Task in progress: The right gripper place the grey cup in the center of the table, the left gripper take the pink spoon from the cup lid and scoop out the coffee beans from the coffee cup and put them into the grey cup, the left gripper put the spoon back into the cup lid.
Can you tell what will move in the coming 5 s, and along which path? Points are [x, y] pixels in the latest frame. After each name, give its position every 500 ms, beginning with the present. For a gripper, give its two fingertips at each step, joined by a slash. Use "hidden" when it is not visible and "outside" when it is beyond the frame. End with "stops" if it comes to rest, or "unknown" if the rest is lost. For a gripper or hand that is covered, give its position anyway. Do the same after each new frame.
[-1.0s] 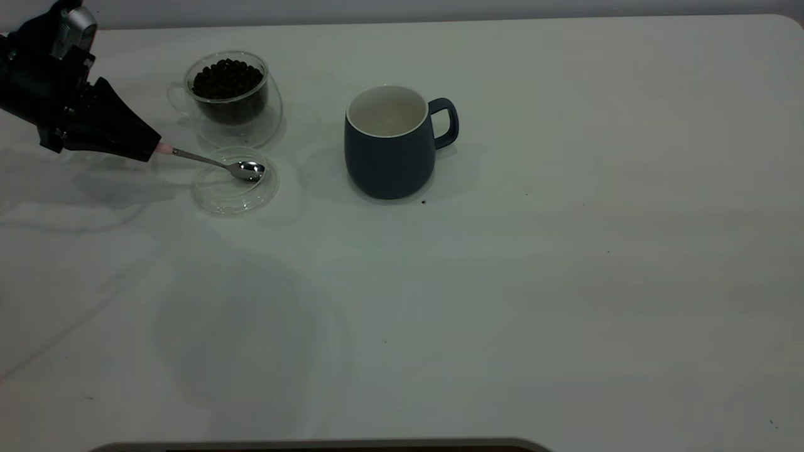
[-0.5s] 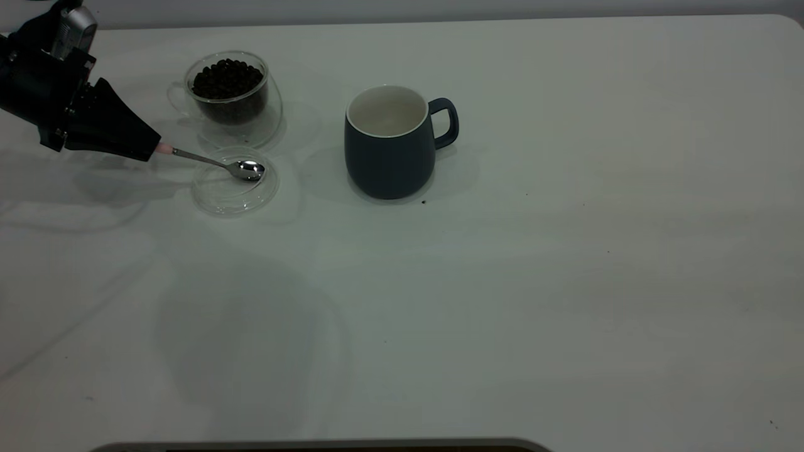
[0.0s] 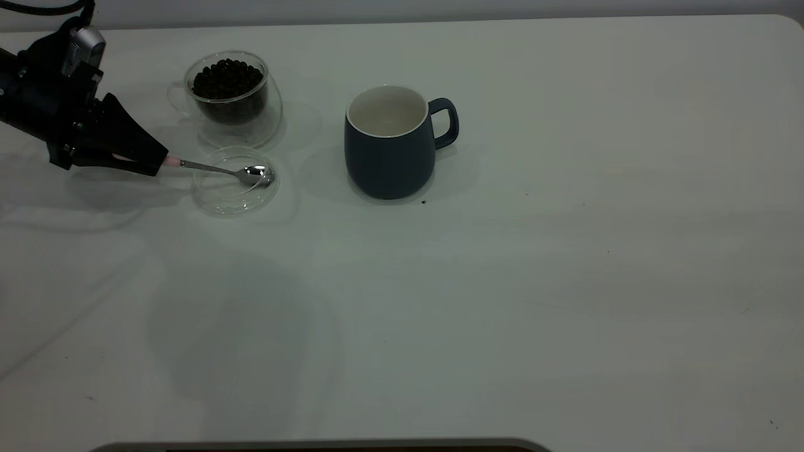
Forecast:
robot's left gripper: [164, 168]/[168, 162] [162, 174]/[170, 160] [160, 178]/[172, 156] [141, 165]/[156, 140] [66, 92]/[81, 63] outside outside outside outside outside outside

